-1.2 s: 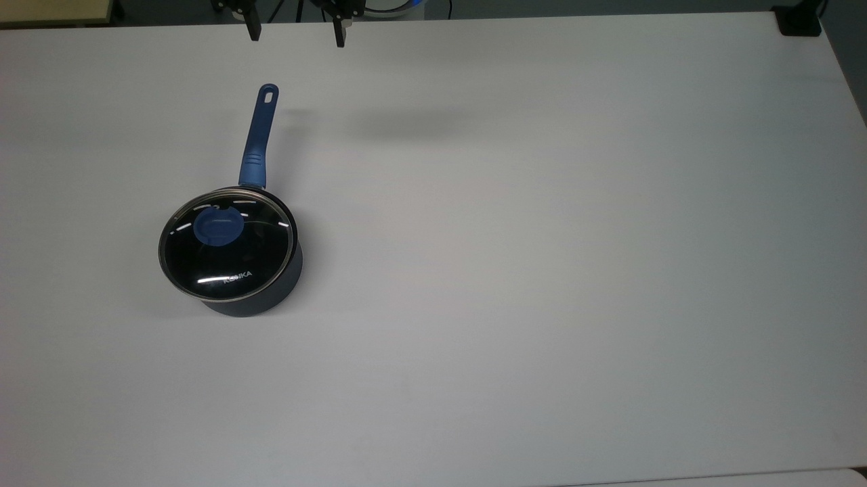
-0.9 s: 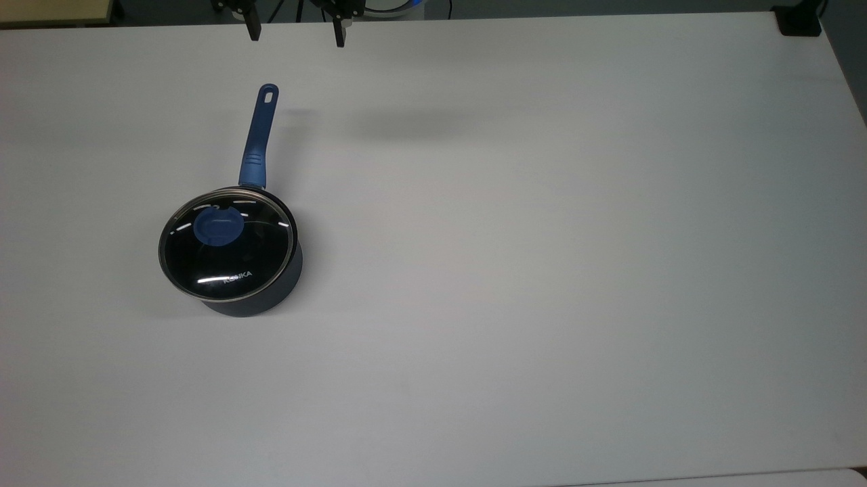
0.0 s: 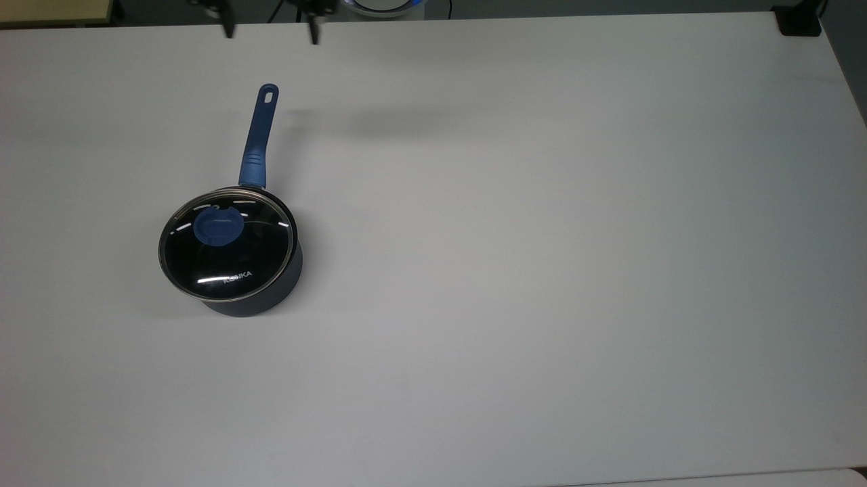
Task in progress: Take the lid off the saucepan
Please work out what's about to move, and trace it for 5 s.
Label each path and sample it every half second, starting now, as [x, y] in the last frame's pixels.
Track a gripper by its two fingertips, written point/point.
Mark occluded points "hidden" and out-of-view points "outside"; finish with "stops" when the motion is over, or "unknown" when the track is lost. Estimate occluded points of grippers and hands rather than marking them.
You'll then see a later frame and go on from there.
glass lid with blue knob: [228, 243] [228, 243] [228, 243] [226, 243] [253, 201] [311, 140] [426, 103] [449, 155] [444, 178] stops
gripper: [232, 37]/[309, 41] [133, 106]/[207, 113] [182, 214]/[245, 232] [186, 229]/[245, 249] [193, 233]/[235, 247] [285, 121]/[334, 129] [407, 101]/[449, 100] [433, 152]/[472, 150] [426, 176]/[473, 176] [403, 119]/[470, 122] [280, 48]/[349, 64]

